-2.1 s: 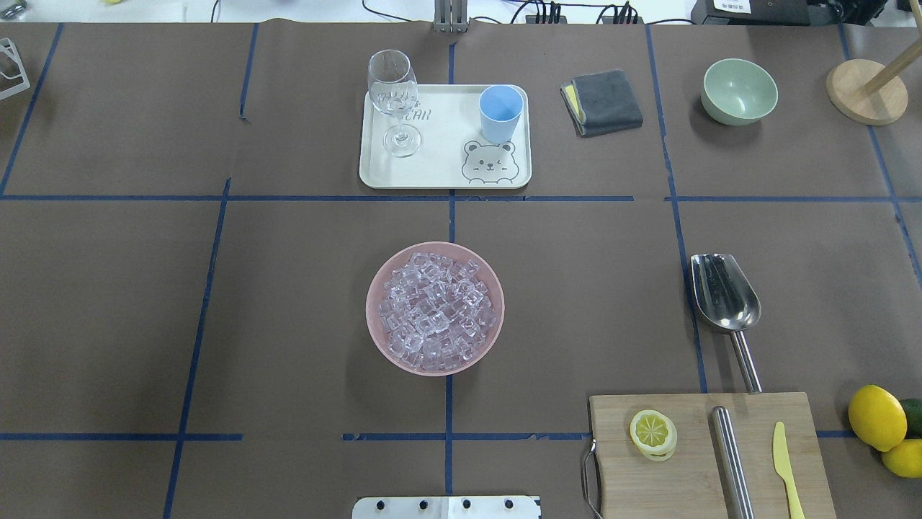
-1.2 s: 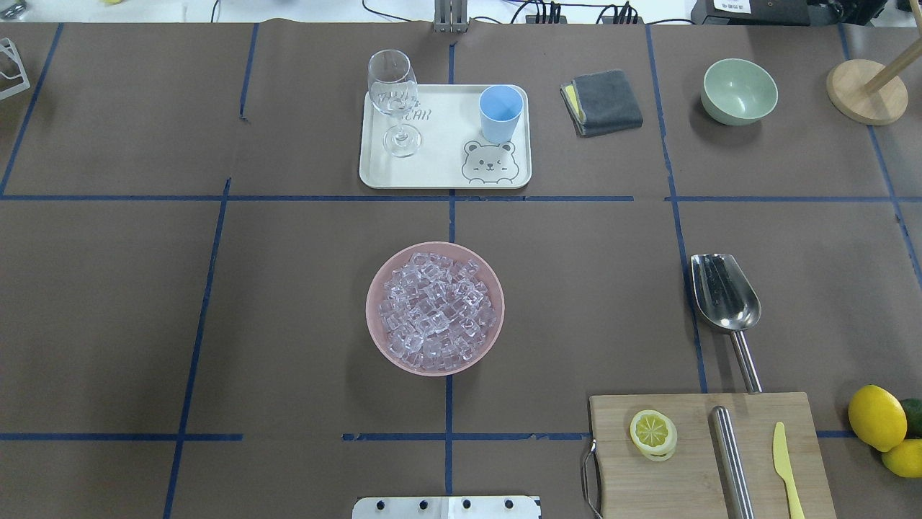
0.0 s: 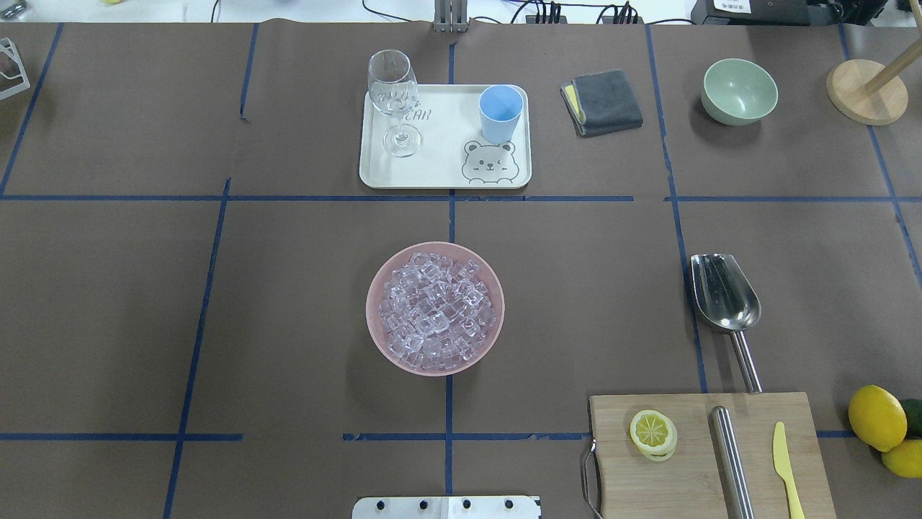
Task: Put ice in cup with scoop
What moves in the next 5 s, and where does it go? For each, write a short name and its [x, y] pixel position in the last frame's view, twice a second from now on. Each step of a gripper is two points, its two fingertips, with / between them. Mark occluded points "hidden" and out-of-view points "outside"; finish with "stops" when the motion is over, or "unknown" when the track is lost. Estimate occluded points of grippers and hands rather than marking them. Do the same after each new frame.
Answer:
robot's left gripper: outside outside/[20, 179] [140, 189]/[155, 235] [277, 234]/[285, 285] [333, 264]/[333, 317] [372, 279]/[373, 332] stops
robot's right gripper: outside [918, 216]/outside [893, 215]/outside [886, 211]/outside [868, 213]/[918, 196] [814, 236]/[871, 222] [770, 305]/[828, 298] [737, 372]/[795, 368] [723, 385]/[772, 381] [719, 385]/[756, 382] [726, 384]/[758, 381]

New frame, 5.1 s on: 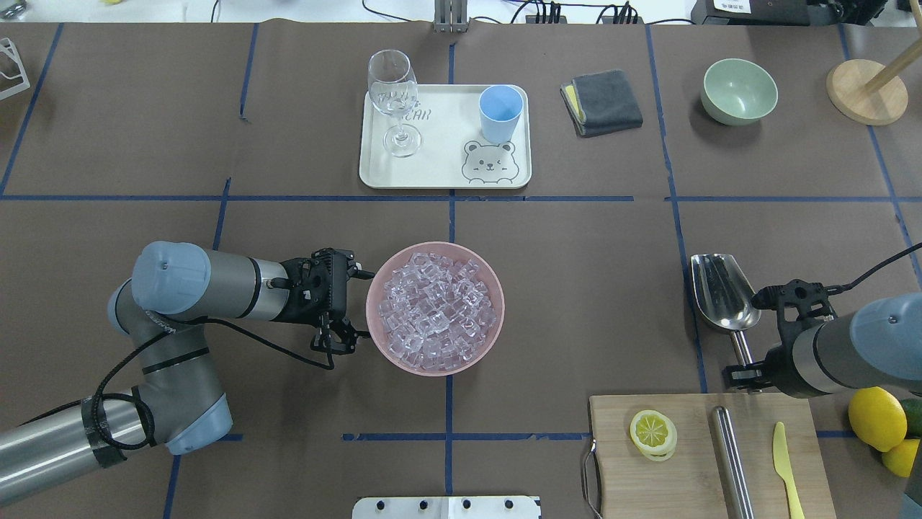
metal ice scoop: [729, 306] [730, 304] [730, 289] [714, 269] [673, 260] [612, 259] [553, 276] [520, 292] [498, 305] [478, 315] [469, 316]
robot's right gripper: [728, 384]/[758, 382] [739, 382]/[752, 381] [741, 368]/[754, 367] [746, 352]/[759, 348] [725, 326]/[734, 318] [677, 333]/[687, 324] [624, 349]/[635, 337] [614, 351]/[623, 336] [601, 352]/[609, 337] [588, 360]/[596, 345] [583, 370]/[590, 355]

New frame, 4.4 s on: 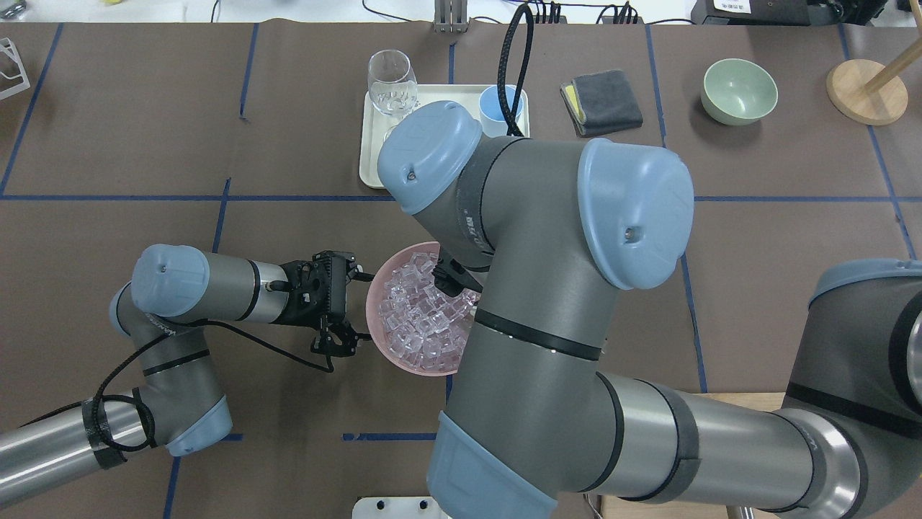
metal ice scoop: [480, 314] [471, 316] [461, 317] [450, 316] [440, 316] [446, 319] [461, 317] [466, 304] [467, 273] [495, 205] [495, 141]
robot's right gripper: [589, 359]/[597, 344] [584, 370]/[591, 354] [574, 367]/[580, 352] [552, 360]/[558, 346] [537, 359]/[543, 346] [546, 361]/[552, 348] [558, 361]/[564, 348] [556, 350]/[561, 337] [555, 332]/[562, 319] [563, 287]/[574, 277] [541, 225]/[554, 219]

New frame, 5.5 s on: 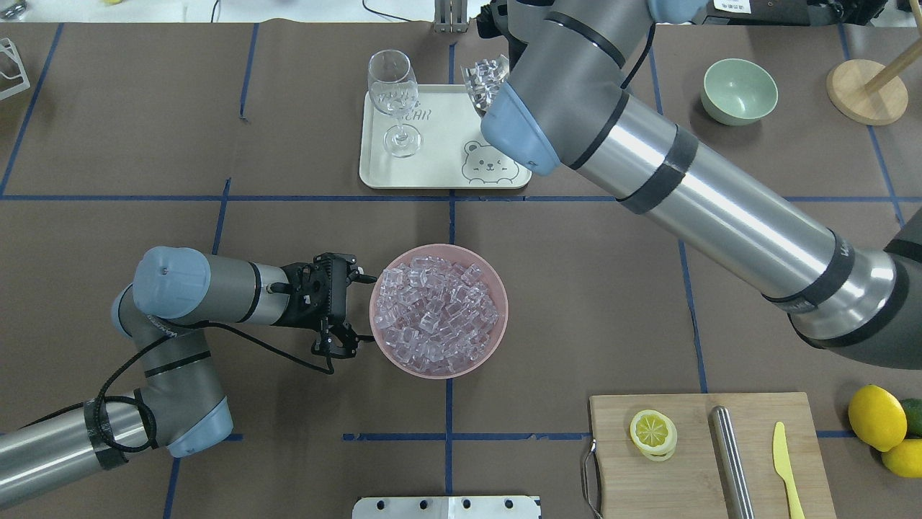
metal ice scoop: [498, 95] [513, 83] [530, 76] [535, 76] [538, 76] [540, 76] [540, 79] [549, 80] [558, 81] [576, 87] [642, 116]
robot's left gripper: [375, 285]/[375, 338] [375, 285]/[375, 338] [374, 285]/[374, 339] [374, 286]/[374, 339] [374, 286]/[374, 339] [374, 286]/[374, 340] [375, 286]/[375, 339] [375, 286]/[375, 339] [375, 286]/[375, 339] [370, 275]/[371, 329] [336, 232]/[343, 283]
robot's right gripper: [534, 170]/[547, 166] [557, 162]/[569, 156] [575, 160]/[587, 152] [583, 153]/[595, 145] [583, 150]/[594, 141] [596, 148]/[607, 138] [591, 154]/[602, 145] [594, 149]/[605, 140] [601, 148]/[611, 140] [625, 158]/[637, 151] [683, 192]/[696, 187]

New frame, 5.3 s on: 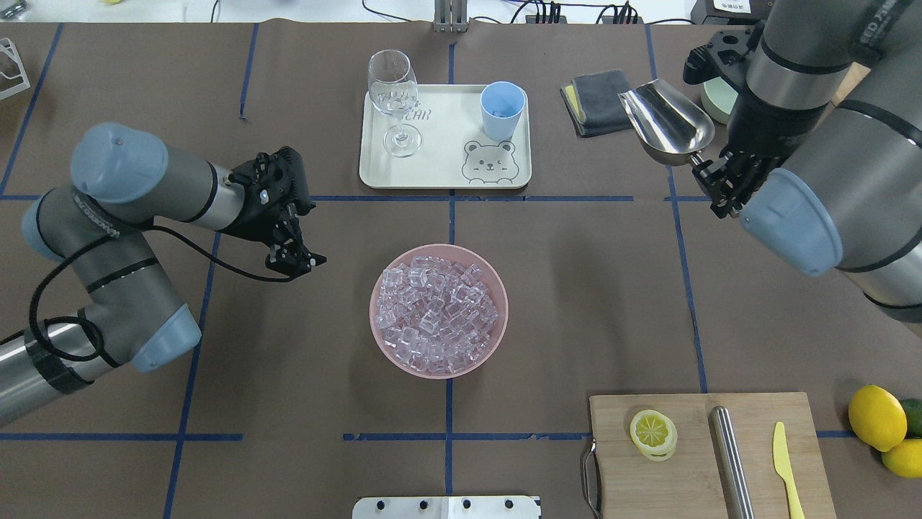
metal ice scoop: [676, 131] [697, 144] [719, 158] [741, 171] [750, 180] [765, 197] [757, 230] [741, 268] [730, 289] stops
robot's left gripper: [314, 211]/[323, 261] [235, 146]/[249, 196] [56, 105]/[86, 149] outside outside outside stops
robot's right gripper: [714, 213]/[728, 208] [741, 232]/[754, 226] [764, 245]/[777, 239] [785, 255]/[798, 250] [791, 264]/[804, 259] [792, 276]/[805, 273] [758, 321]/[772, 320] [744, 357]/[757, 356] [739, 368]/[752, 368] [733, 373]/[747, 372] [703, 352]/[747, 350]

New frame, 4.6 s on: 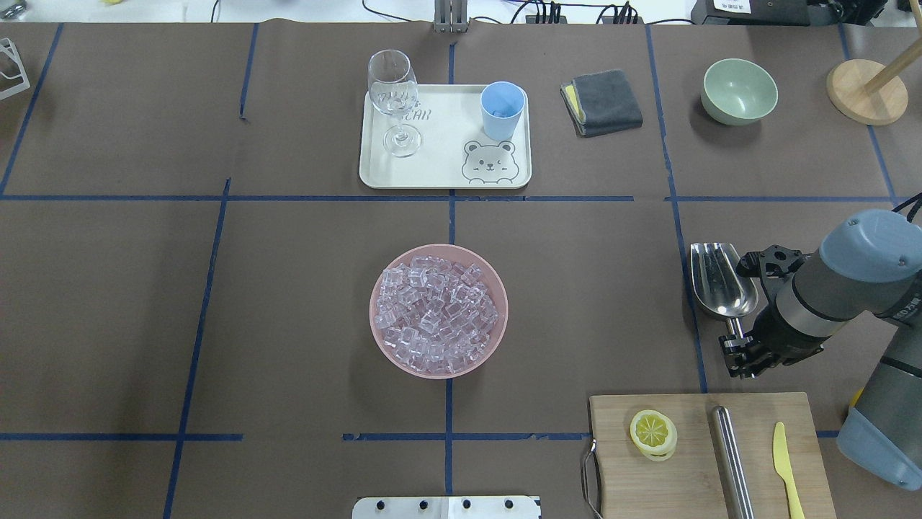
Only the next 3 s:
robot's right gripper: [731, 372]/[748, 371] [698, 345]/[748, 342] [750, 276]/[806, 271] [893, 248]/outside outside outside outside

